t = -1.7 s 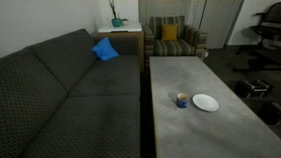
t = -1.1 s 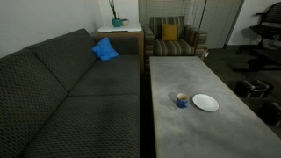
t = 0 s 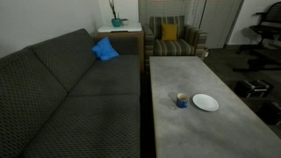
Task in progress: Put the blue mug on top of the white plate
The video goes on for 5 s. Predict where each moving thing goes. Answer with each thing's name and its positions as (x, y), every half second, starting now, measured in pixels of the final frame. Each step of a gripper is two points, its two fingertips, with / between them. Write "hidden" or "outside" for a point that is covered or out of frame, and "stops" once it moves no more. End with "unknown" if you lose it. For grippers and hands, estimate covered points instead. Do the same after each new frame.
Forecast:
black two-finger gripper: outside outside outside outside outside outside (211, 44)/(223, 42) (204, 63)/(216, 60) (200, 69)/(213, 63) (191, 77)/(207, 71) (185, 82)/(205, 79)

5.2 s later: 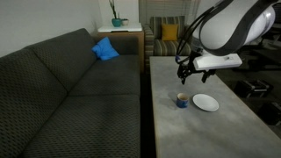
black two-finger gripper: (183, 84)/(204, 83) (176, 96)/(196, 96) (175, 98)/(194, 97) (179, 99)/(197, 98) (179, 103)/(197, 101) (178, 105)/(195, 104) (178, 105)/(195, 103) (183, 106)/(200, 104) (180, 105)/(198, 104) (181, 106)/(195, 105) (185, 105)/(190, 106)

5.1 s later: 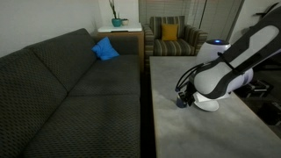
blue mug: (182, 101) (182, 100) (184, 100) (185, 101) (186, 101) (186, 101) (187, 99) (192, 98) (205, 94) (209, 94) (210, 98)
black two-finger gripper: (185, 105)/(190, 106) (186, 105)/(188, 106) (187, 105)/(190, 106) (187, 107)/(190, 108) (189, 109)/(191, 110) (189, 108)/(192, 109) (191, 106)/(193, 107) (196, 105)/(198, 106) (208, 101)/(210, 102) (211, 101)/(213, 102) (214, 104)/(216, 104)

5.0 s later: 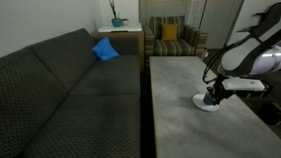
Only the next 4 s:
black two-finger gripper: (214, 104)/(216, 104) (211, 102)/(213, 103) (209, 104)/(212, 105) (210, 104)/(212, 105) (211, 104)/(213, 105) (212, 105)/(214, 106) (211, 105)/(214, 106) (209, 103)/(218, 104) (205, 101)/(221, 103)

